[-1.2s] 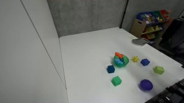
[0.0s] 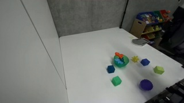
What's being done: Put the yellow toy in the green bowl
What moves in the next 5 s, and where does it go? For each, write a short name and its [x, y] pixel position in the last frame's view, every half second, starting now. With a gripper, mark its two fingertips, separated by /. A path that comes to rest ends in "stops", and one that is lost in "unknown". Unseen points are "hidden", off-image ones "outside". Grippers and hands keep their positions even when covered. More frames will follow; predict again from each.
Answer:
yellow spiky toy: [135, 59] [135, 59] [135, 59] [135, 59] [135, 59] [135, 59] [135, 57] [133, 52] [130, 49] [128, 53] [126, 57]
gripper: [171, 32]/[162, 35] [157, 41]/[149, 43] [150, 46]/[142, 48] [146, 51]/[138, 53] [142, 55]/[135, 58] [138, 57]/[132, 60] [136, 57]/[133, 58] [134, 50]/[131, 52] [132, 47]/[129, 48] [130, 52]/[127, 53] [127, 56]/[124, 57]

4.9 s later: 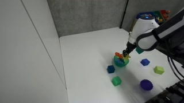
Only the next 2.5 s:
yellow spiky toy: [126, 57] [126, 58] [125, 60] stops
gripper: [127, 55]/[125, 57] [126, 57]/[123, 59] [129, 54]/[123, 57] [139, 44]/[132, 49] [158, 33]/[151, 37] [169, 27]/[162, 32]

